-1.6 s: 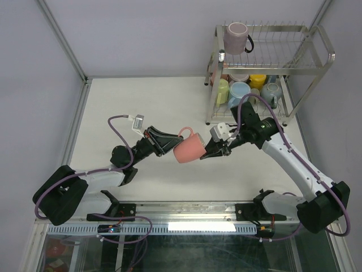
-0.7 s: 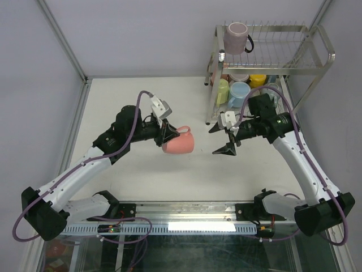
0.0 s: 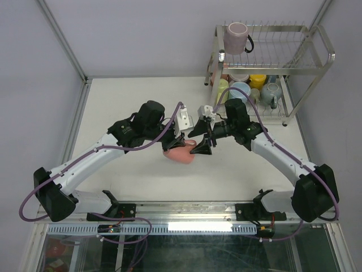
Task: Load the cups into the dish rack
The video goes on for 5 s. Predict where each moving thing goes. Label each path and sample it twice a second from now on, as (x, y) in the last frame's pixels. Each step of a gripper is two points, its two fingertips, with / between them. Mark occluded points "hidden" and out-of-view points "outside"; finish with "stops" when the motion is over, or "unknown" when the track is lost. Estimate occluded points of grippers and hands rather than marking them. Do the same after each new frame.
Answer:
salmon pink mug: (180, 152) (180, 154) (180, 155) (183, 152) (188, 141) (190, 135) (188, 136) (187, 140) (189, 144) stops
robot's left gripper: (185, 143)/(186, 144) (185, 144)/(186, 146) (185, 144)/(186, 146) (186, 136)/(189, 148) (161, 126)/(175, 140) (169, 133)/(177, 137) (179, 133)/(186, 136) (185, 130)/(189, 133) (185, 131)/(195, 141) (187, 134)/(195, 147) (187, 135)/(195, 149)
robot's right gripper: (189, 152)/(188, 137) (188, 151)/(187, 143) (188, 148)/(188, 146) (191, 146)/(191, 145) (199, 136)/(199, 135) (200, 128)/(200, 127) (198, 130)/(198, 129) (197, 133)/(196, 132) (198, 138)/(197, 124) (198, 157)/(196, 142) (195, 150)/(195, 148)

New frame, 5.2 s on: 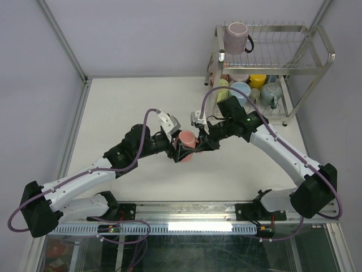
salmon pink mug: (187, 146) (202, 114) (266, 52) (294, 20) (284, 23) (275, 29) (270, 32) (266, 37) stops
robot's left gripper: (186, 134)/(194, 148) (156, 113)/(171, 132) (152, 119)/(171, 134) (149, 119)/(168, 134) (148, 119)/(167, 133) (148, 119)/(168, 133) (148, 119)/(168, 133) (148, 119)/(168, 133) (148, 119)/(168, 133) (145, 109)/(164, 121) (131, 78)/(148, 83)
robot's right gripper: (195, 150)/(195, 148) (212, 120)/(212, 118) (276, 58)/(278, 56) (296, 33)/(298, 32) (280, 37)/(282, 36) (277, 43)/(279, 43) (272, 45)/(274, 44) (271, 45)/(274, 44) (267, 46)/(278, 41) (275, 38)/(296, 24) (258, 74)/(273, 62)

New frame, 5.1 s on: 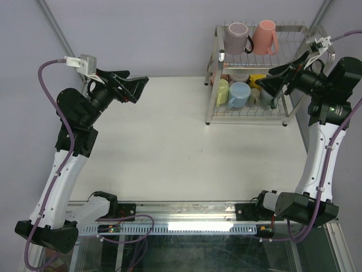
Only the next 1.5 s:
robot's left gripper: (130, 71)/(147, 77) (121, 67)/(140, 76) (122, 69)/(141, 78) (124, 68)/(144, 77)
robot's right gripper: (257, 80)/(269, 70) (265, 72)/(281, 68) (267, 69)/(282, 67) (265, 74)/(279, 70)

